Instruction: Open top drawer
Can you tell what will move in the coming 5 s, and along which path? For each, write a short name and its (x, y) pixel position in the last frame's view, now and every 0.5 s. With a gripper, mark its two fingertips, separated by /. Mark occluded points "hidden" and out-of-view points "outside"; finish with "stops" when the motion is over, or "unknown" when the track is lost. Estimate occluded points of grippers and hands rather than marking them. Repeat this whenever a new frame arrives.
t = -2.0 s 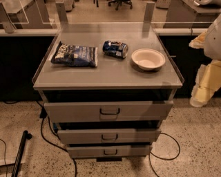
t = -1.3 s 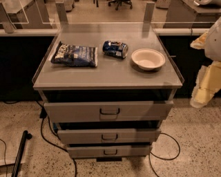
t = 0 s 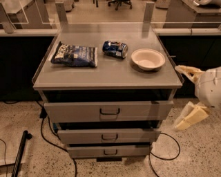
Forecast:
white gripper with yellow fingers: (176, 68)/(175, 129) (174, 68)/(174, 129) (167, 74)/(166, 133) (158, 83)/(156, 137) (151, 91)/(150, 140) (144, 90)/(143, 136) (139, 91)/(137, 134) (138, 92)/(136, 135) (137, 92)/(134, 133) (136, 93)/(132, 130) (135, 94)/(131, 125)

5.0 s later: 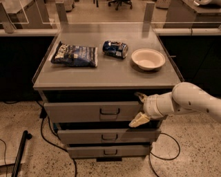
gray drawer with black handle: (109, 111) (109, 113) (109, 116) (109, 118) (109, 120) (109, 121) (109, 121) (109, 121) (109, 123) stops
white gripper with yellow fingers: (135, 94)/(131, 125) (134, 99)/(130, 118) (132, 105)/(131, 117) (133, 108)/(132, 120) (134, 110)/(132, 122) (134, 113)/(133, 125) (134, 112)/(133, 124) (137, 110)/(134, 127) (137, 117)/(136, 127) (138, 120)/(137, 129) (138, 120)/(136, 129)

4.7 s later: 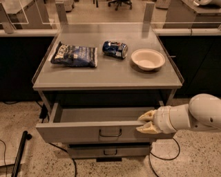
gray drawer with black handle: (109, 124) (109, 124) (109, 124) (109, 124) (109, 124) (108, 128) (109, 132) (109, 133) stops
white gripper with yellow fingers: (138, 120)/(136, 129) (138, 120)/(136, 129) (139, 116)/(137, 131) (140, 113)/(137, 134) (141, 112)/(138, 137) (144, 125)/(143, 136) (146, 133)/(145, 142) (147, 135)/(146, 145) (147, 133)/(146, 145) (148, 130)/(146, 147) (149, 134)/(147, 150)

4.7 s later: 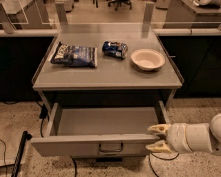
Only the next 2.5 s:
gray drawer with black handle: (109, 132) (109, 134) (109, 137) (109, 139) stops
white gripper with yellow fingers: (148, 129)/(146, 147) (149, 136)/(148, 151) (151, 142)/(150, 155) (153, 144)/(152, 160) (157, 136)/(156, 167) (160, 128)/(159, 175)

